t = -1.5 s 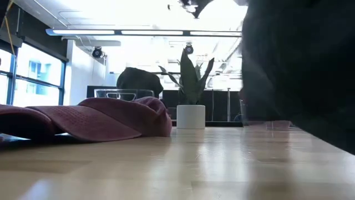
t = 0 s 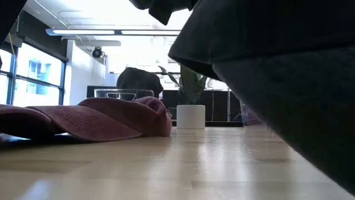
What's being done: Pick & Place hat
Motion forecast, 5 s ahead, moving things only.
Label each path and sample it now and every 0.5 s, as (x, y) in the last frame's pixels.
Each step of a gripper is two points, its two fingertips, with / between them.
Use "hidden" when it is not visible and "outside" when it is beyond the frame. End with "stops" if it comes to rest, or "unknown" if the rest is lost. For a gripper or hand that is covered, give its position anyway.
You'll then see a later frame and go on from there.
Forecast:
dark gray baseball cap: (280, 75) (280, 81) (280, 88) (279, 92) (265, 70) (269, 77) (256, 77) (221, 52) (174, 42) (142, 40) (135, 54)
robot's left gripper: outside (300, 9)/outside outside outside outside outside outside outside outside outside (147, 29)/(147, 29)
robot's right gripper: outside outside outside outside outside outside outside/(339, 9) outside/(336, 10) outside/(338, 12) outside/(326, 14) outside/(325, 13)

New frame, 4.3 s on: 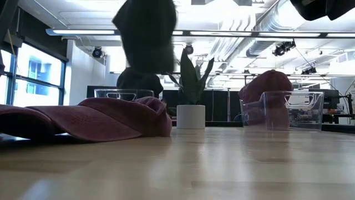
dark gray baseball cap: (146, 33) (135, 49) (135, 62) (136, 75) (134, 84) (133, 86) (133, 88) (132, 90) stops
robot's left gripper: outside (150, 17)/(150, 17) (148, 35)/(148, 35) (150, 49)/(150, 49) (146, 62)/(146, 62) (145, 63)/(145, 64) (144, 61)/(143, 62) (147, 64)/(141, 68) (141, 50)/(136, 54) (115, 53)/(115, 53) (74, 69)/(71, 67)
robot's right gripper: outside/(337, 12) outside/(325, 14) outside/(325, 13) outside/(329, 13) outside/(329, 14) outside/(324, 15) (340, 8)/(309, 22) (353, 4)/(316, 19) (351, 7)/(315, 21) (341, 10)/(309, 23) outside/(328, 40)

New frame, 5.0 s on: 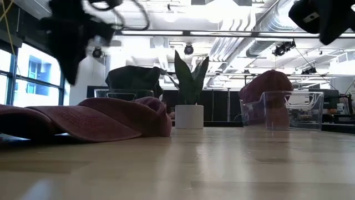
maroon baseball cap: (108, 119) (154, 122) (232, 121) (236, 117) (240, 114) (244, 110) (258, 97) (272, 89) (280, 89) (280, 89) (274, 80)
robot's left gripper: (74, 69)/(71, 67) (103, 107)/(104, 102) (197, 50)/(196, 29) (188, 69)/(187, 55) (190, 53)/(188, 37) (191, 29)/(193, 21) (214, 6)/outside (238, 16)/(238, 5) outside outside outside
robot's right gripper: outside/(328, 40) outside (331, 21)/(317, 32) (258, 118)/(261, 113) (255, 128)/(255, 127) (258, 91)/(258, 91) (281, 9)/(281, 10) outside outside outside outside

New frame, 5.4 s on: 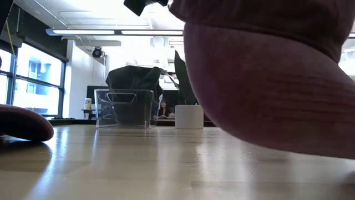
maroon baseball cap: (269, 72) (282, 71) (294, 70) (291, 81) (288, 86) (288, 86) (284, 91) (281, 92) (278, 93) (275, 94) (284, 90)

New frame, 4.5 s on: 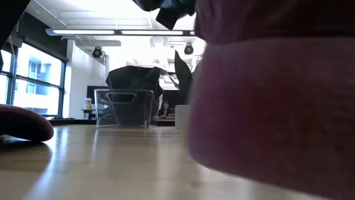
maroon baseball cap: (275, 94) (284, 90) (291, 84) (289, 78) (291, 80) (292, 82) (293, 82) (296, 81) (296, 81) (299, 57) (297, 50)
robot's right gripper: outside outside outside outside outside outside outside outside outside outside (274, 15)/(273, 14)

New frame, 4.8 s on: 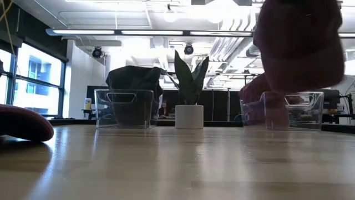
maroon baseball cap: (301, 43) (291, 60) (281, 77) (272, 90) (268, 89) (269, 89) (268, 91) (268, 92) (270, 96) stops
robot's right gripper: (286, 3)/(285, 4) (273, 31)/(272, 30) (268, 63)/(267, 62) (263, 69)/(262, 68) (264, 71)/(262, 68) (267, 65)/(266, 65) (257, 70)/(257, 70) (259, 69)/(258, 69) (263, 72)/(265, 71) (244, 48)/(246, 49) (229, 35)/(228, 39)

